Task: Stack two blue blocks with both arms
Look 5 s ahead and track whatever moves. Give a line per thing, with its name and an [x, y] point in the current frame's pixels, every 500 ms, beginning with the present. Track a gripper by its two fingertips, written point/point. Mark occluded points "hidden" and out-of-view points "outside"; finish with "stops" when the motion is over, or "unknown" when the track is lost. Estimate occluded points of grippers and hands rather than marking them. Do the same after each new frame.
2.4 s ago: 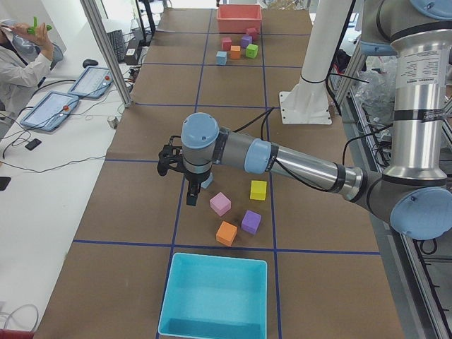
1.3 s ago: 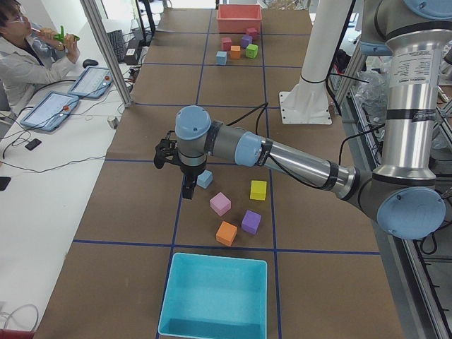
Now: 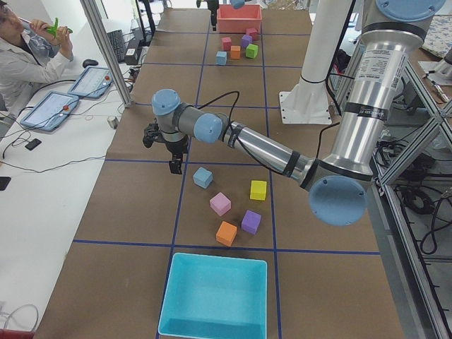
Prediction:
robot's left gripper: [179, 173]/[185, 154] [178, 169]/[184, 151] [177, 171]/[183, 154] [178, 172]/[184, 155] [178, 173]/[184, 156] [179, 173]/[184, 156] [181, 173]/[186, 157] [184, 177]/[190, 161] [184, 178]/[190, 162] stops
robot's right gripper: [216, 31]/[217, 24] [217, 44]/[219, 37] [217, 49]/[220, 42] [219, 53]/[221, 46] [220, 57]/[222, 49] [219, 59]/[221, 52] [220, 59]/[221, 52] [221, 59]/[223, 52] [222, 62]/[224, 55] stops

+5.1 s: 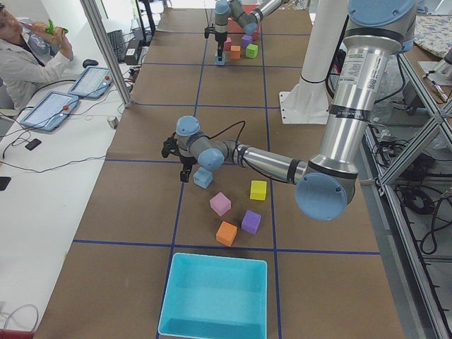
light blue block: [203, 178] [203, 178] [203, 178] [203, 178] [203, 178] [205, 176] [206, 169] [207, 154] [207, 140] [206, 130] [205, 119]
light blue block: [220, 59] [219, 56] [221, 64] [220, 73] [219, 81] [219, 88] [220, 94] [220, 98] stops
robot's left gripper: [186, 181]/[193, 165] [188, 177]/[197, 162] [193, 178]/[202, 164] [194, 181]/[203, 167] [195, 183]/[204, 169] [199, 181]/[205, 173] [203, 174]/[208, 166] [204, 159]/[207, 150] [203, 145]/[206, 136] [201, 135]/[203, 126] [202, 124]/[203, 115]
robot's right gripper: [221, 61]/[222, 56] [220, 58]/[221, 54] [222, 67]/[223, 62] [222, 75]/[224, 70] [220, 84]/[222, 78] [220, 91]/[222, 86] [220, 98]/[222, 92] [221, 103]/[222, 97] [221, 104]/[222, 98] [218, 103]/[220, 94] [214, 88]/[216, 80]

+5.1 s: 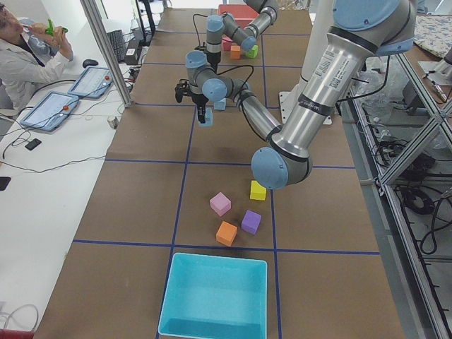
light blue block: [205, 117] [206, 104] [209, 94] [214, 90] [216, 90] [216, 91] stops
robot's left gripper: [202, 122]/[203, 114] [205, 108]/[206, 100] [205, 97]/[206, 90] [212, 95]/[213, 88] [214, 93]/[215, 86] [214, 95]/[215, 89] [216, 97]/[216, 90] [216, 97]/[217, 90] [215, 96]/[216, 85] [204, 93]/[207, 82] [185, 104]/[191, 92]
robot's right gripper: [213, 85]/[215, 77] [209, 70]/[210, 62] [208, 65]/[208, 57] [208, 64]/[209, 56] [208, 65]/[209, 57] [208, 65]/[209, 57] [208, 65]/[209, 57] [209, 66]/[209, 58] [209, 65]/[209, 58] [204, 59]/[205, 51] [202, 41]/[202, 33]

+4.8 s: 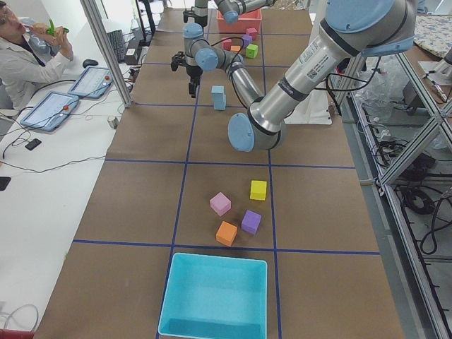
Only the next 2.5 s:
robot's left gripper: [193, 98]/[197, 86] [170, 120]/[180, 107] [150, 157]/[164, 141] [154, 206]/[168, 185] [169, 242]/[182, 219] [181, 252]/[193, 229]
robot's right gripper: [201, 48]/[202, 40] [205, 33]/[205, 26] [209, 27]/[209, 20] [217, 19]/[218, 12] [225, 16]/[225, 9] [227, 16]/[227, 9]

